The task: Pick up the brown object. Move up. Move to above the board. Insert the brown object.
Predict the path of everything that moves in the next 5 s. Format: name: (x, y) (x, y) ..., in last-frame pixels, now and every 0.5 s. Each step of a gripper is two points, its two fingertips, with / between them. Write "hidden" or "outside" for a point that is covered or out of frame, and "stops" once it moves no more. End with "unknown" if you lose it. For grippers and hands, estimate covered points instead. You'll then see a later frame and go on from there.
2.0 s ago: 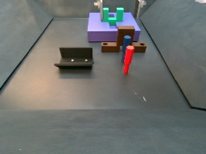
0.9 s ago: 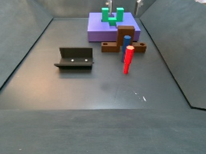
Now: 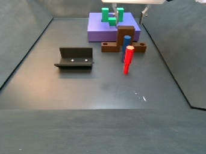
gripper: (117, 23)/(139, 23) (116, 24)/(138, 25) (114, 27)/(136, 27) (115, 30)/(136, 30) (119, 33)/(132, 33) (121, 33)/(131, 33) (121, 33)/(131, 33) (122, 33)/(132, 33) (124, 19)/(134, 19) outside outside

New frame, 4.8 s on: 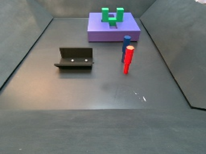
brown T-shaped block: hidden hidden hidden hidden (125, 0) (121, 1) (117, 1) (115, 3) (113, 4) (113, 7) (113, 8)

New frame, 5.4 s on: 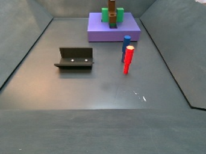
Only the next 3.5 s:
brown T-shaped block: (112, 11) (112, 11) (113, 9) (113, 11) (113, 13) (113, 14) (113, 16) (113, 18)
gripper: outside outside outside outside outside/(113, 1) (112, 2)/(113, 4) (112, 3)/(112, 6) (112, 7)/(112, 9)

